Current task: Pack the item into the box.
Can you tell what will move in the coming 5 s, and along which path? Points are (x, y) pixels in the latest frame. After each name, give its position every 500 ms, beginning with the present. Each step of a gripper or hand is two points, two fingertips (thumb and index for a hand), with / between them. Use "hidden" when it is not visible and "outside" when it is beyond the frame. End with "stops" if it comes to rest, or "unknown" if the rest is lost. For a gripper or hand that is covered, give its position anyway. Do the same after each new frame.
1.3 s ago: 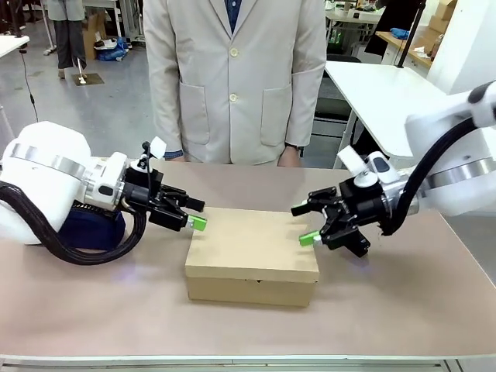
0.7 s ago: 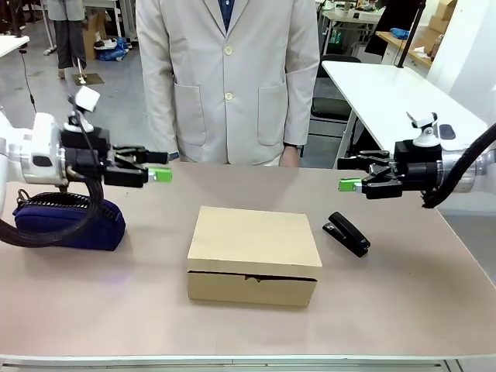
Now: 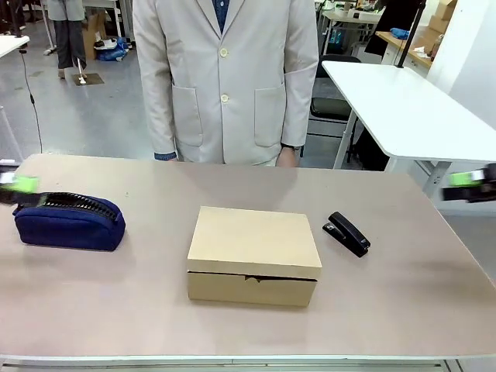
brown cardboard box: (253, 256) (253, 256) (253, 256) (253, 256) (253, 242) (248, 222) (245, 213) (243, 211) (242, 212) stops
hand on the left: outside outside outside (195, 136)/(196, 147) (220, 148)/(216, 164) (241, 145)/(233, 161) (209, 161)/(213, 179) (183, 164)/(190, 192) (196, 171)/(197, 188) (208, 177)/(205, 184) (211, 177)/(207, 183)
hand on the right: outside outside outside (291, 138)/(285, 150) (296, 191)/(291, 215) (280, 194)/(279, 226) (282, 162)/(279, 191) (305, 170)/(297, 202) (288, 179)/(290, 199) (270, 188)/(283, 196) (271, 189)/(284, 197)
robot's left gripper: (33, 188)/(40, 199) (13, 191)/(26, 204) (18, 191)/(29, 204) stops
robot's right gripper: (445, 195)/(454, 179) (459, 193)/(472, 173) (456, 194)/(468, 175) stops

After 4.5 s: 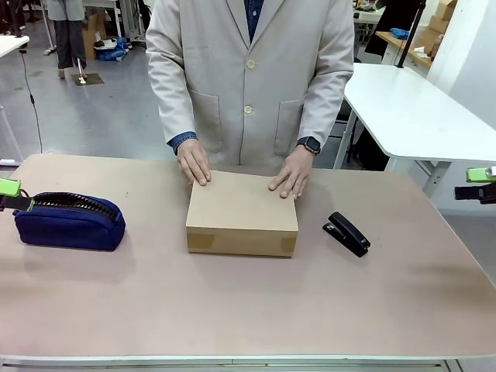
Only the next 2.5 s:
hand on the left: (208, 177)/(205, 184) (211, 177)/(207, 183) (211, 165)/(202, 174) (198, 139)/(191, 145) outside outside
hand on the right: (270, 188)/(283, 196) (271, 189)/(284, 197) (273, 177)/(283, 188) (270, 144)/(274, 150) outside outside

